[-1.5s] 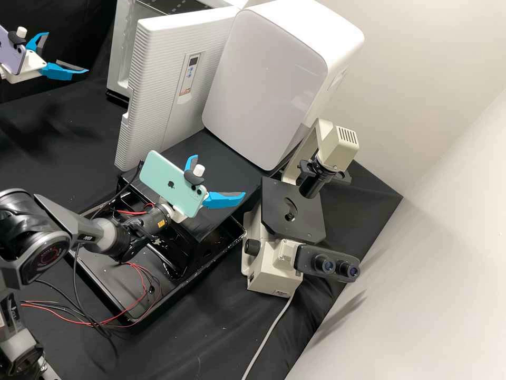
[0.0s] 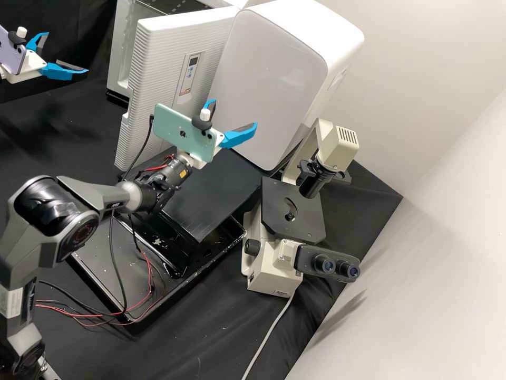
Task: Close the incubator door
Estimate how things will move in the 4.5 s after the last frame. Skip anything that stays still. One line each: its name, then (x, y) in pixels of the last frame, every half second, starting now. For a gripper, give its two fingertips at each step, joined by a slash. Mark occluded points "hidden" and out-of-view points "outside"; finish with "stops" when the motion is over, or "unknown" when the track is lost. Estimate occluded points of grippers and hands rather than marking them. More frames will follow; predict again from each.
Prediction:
white ribbed incubator door: (174, 82) (174, 82) (174, 82) (173, 82) (169, 78) (163, 72) (161, 64) (162, 57) stops
right gripper: (216, 100)/(257, 123) (212, 84)/(243, 98) (209, 71)/(231, 77) (212, 66)/(226, 69) (204, 64)/(210, 65) (198, 50)/(202, 51) (195, 35)/(199, 37) (194, 22)/(198, 24) (191, 19)/(195, 20) (186, 29)/(190, 30)

